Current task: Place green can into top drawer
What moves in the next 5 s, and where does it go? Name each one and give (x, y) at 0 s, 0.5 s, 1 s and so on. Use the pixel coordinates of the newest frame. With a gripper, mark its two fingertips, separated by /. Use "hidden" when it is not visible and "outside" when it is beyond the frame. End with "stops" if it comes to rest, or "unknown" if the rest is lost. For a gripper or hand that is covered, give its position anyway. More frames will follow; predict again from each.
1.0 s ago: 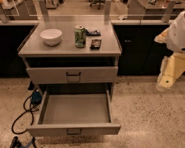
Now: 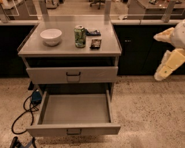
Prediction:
robot gripper: (157, 78)/(154, 37) (145, 70)/(142, 38) (137, 68)/(132, 42) (135, 65)/(131, 40) (123, 51)/(120, 28) (110, 39)/(108, 16) (102, 36)/(101, 14) (95, 34)/(94, 12) (90, 34)/(89, 12) (84, 38)/(85, 19) (82, 39)/(83, 21)

